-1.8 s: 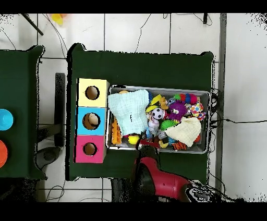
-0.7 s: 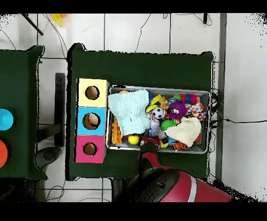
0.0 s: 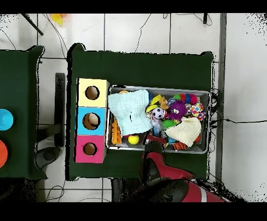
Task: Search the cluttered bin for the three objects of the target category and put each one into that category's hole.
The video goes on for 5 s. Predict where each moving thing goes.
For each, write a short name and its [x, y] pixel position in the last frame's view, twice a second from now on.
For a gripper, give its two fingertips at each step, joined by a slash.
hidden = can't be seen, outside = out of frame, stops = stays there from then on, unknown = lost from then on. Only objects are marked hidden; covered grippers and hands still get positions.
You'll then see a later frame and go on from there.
crushed plastic bottle with blue label: [157, 127] [161, 125] [165, 124] [165, 124] [166, 124] [167, 123] [168, 123] [166, 121] [164, 119] stops
gripper: [152, 128]/[159, 130] [157, 124]/[165, 126] [160, 122]/[168, 124] [159, 123]/[167, 125] [161, 123]/[169, 125] [168, 125]/[176, 128] [168, 121]/[176, 124] [164, 118]/[172, 120] [162, 116]/[169, 118] stops

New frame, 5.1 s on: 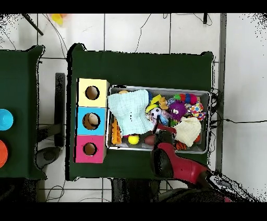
crushed plastic bottle with blue label: [163, 119] [163, 121] [161, 122] [160, 122] [159, 121] [158, 120] [156, 120] [156, 120] [155, 121] [152, 123] [145, 123]
gripper: [162, 116]/[169, 118] [161, 121]/[168, 123] [160, 121]/[166, 123] [160, 120]/[165, 121] [157, 119]/[165, 120] [155, 118]/[163, 120] [158, 120]/[160, 120] [159, 120]/[160, 120] [158, 121]/[160, 121] [153, 121]/[154, 121] [147, 122]/[148, 122]

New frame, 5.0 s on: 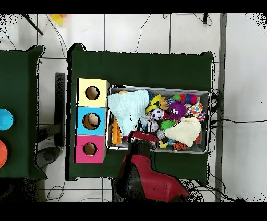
crushed plastic bottle with blue label: [145, 123] [135, 125] [125, 121] [113, 120] [106, 120] [103, 121] [99, 124] [96, 126] [95, 127] stops
gripper: [146, 122]/[148, 122] [137, 123]/[138, 123] [127, 120]/[129, 120] [117, 120]/[118, 120] [109, 120]/[111, 120] [107, 121]/[108, 122] [104, 124]/[106, 124] [98, 126]/[100, 127] [97, 127]/[99, 128] [95, 126]/[100, 128] [91, 126]/[99, 129]

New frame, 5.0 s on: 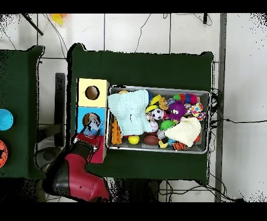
crushed plastic bottle with blue label: [93, 127] [93, 126] [89, 124] [88, 122] [88, 121] [89, 121] [89, 121] [90, 121] [89, 121] [89, 121] [88, 123]
gripper: [91, 126]/[99, 129] [91, 125]/[99, 129] [88, 120]/[96, 124] [84, 114]/[93, 117] [83, 112]/[92, 116] [84, 112]/[93, 115] [89, 113]/[89, 113] [89, 114]/[89, 114] [90, 115]/[90, 115] [93, 115]/[93, 115] [105, 115]/[105, 115]

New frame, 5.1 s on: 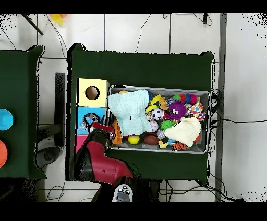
crushed plastic bottle with blue label: [87, 123] [87, 123] [87, 123] [86, 123] [86, 123] [87, 123] [88, 122] [89, 121] [91, 121] [90, 121] [92, 121]
gripper: [108, 116]/[108, 116] [113, 120]/[113, 120] [110, 120]/[110, 120] [110, 118]/[110, 118] [109, 116]/[109, 116] [106, 114]/[106, 114] [96, 115]/[96, 115] [95, 116]/[95, 116] [100, 116]/[100, 116] [103, 118]/[103, 118] [100, 120]/[100, 120]

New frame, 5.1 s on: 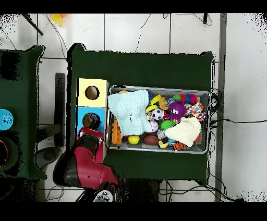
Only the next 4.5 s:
gripper: [98, 121]/[98, 121] [96, 123]/[96, 123] [97, 121]/[97, 121] [105, 116]/[105, 116] [118, 113]/[118, 113] [132, 109]/[132, 109] [137, 105]/[137, 105] [145, 99]/[145, 99] [147, 95]/[155, 96] [150, 91]/[158, 93]

